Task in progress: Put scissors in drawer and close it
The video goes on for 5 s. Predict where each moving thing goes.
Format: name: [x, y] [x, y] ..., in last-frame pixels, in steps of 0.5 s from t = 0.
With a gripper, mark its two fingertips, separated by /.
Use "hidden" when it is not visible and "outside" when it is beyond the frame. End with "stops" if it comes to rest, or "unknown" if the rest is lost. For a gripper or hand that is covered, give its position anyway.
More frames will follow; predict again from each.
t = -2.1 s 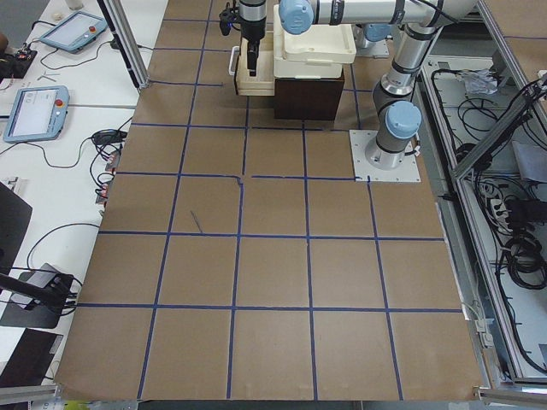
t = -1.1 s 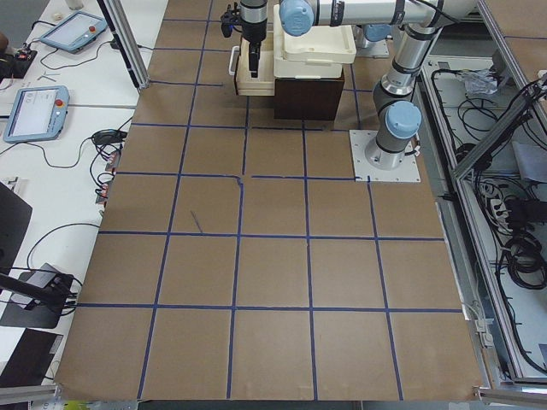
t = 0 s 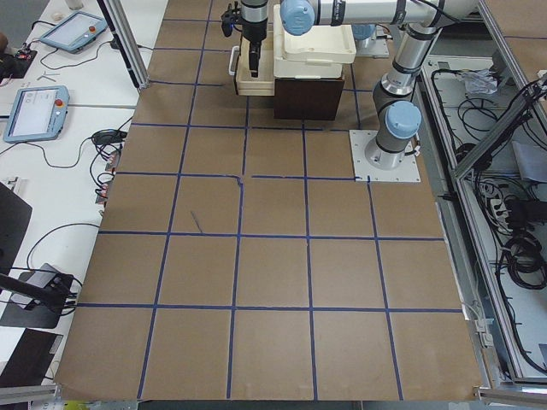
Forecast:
robot's right gripper: outside outside outside [265, 8]/[249, 4] [264, 12]/[250, 10] [263, 14]/[253, 12] [258, 9]/[253, 7] outside outside [244, 9]/[237, 7] [253, 36]/[245, 35]

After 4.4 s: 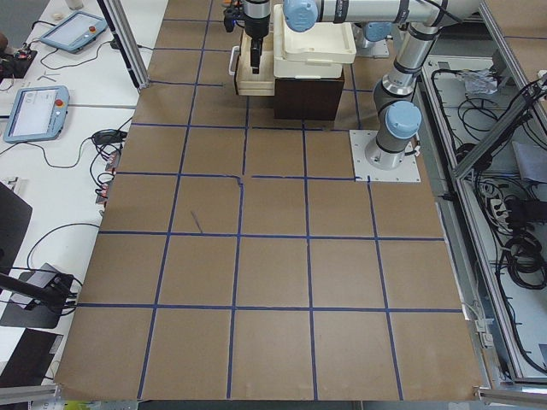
orange-handled scissors: hidden hidden hidden [246, 57] [247, 57] [248, 57] [251, 62] [254, 67] stops
robot's right gripper: [242, 4]/[235, 2] [252, 32]/[245, 30] [253, 47]/[245, 46] [253, 53]/[246, 52] [254, 56]/[247, 55] [258, 54]/[251, 53] [261, 55]/[254, 55] [263, 57]/[252, 56] [257, 42]/[242, 40] outside outside

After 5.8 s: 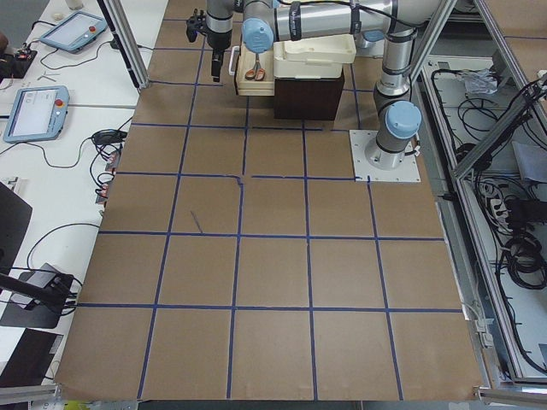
robot's left gripper: [217, 82]/[220, 65] [208, 91]/[210, 72] [223, 91]/[224, 73] [231, 91]/[232, 73] [230, 91]/[231, 73] [235, 93]/[236, 75] [240, 90]/[240, 73] [243, 91]/[244, 73] [234, 86]/[235, 68] [235, 90]/[236, 72] [239, 94]/[240, 76]

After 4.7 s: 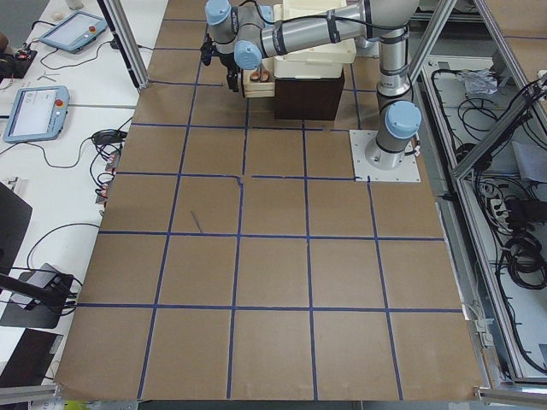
wooden drawer with white handle: [261, 67] [264, 66] [267, 66] [271, 66] [276, 65] [281, 65] [283, 65] stops
robot's left gripper: [237, 92]/[238, 74] [240, 94]/[242, 76] [244, 90]/[246, 73] [249, 86]/[250, 69] [255, 85]/[256, 68] [261, 84]/[261, 67] [266, 85]/[266, 68] [268, 85]/[267, 68] [268, 84]/[267, 67] [269, 84]/[268, 67] [255, 80]/[256, 63]

